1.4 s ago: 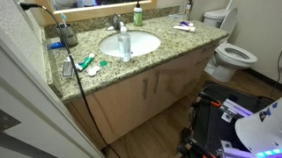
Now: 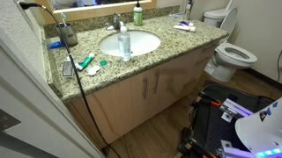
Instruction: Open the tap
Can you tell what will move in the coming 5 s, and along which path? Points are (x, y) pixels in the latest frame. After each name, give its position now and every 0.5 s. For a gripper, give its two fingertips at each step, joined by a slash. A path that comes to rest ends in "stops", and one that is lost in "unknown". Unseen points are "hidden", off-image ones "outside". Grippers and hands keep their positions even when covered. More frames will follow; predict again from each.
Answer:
black robot gripper: outside outside outside outside outside outside outside (115, 14)/(128, 12) (115, 16)/(128, 14) (115, 20)/(128, 18) outside

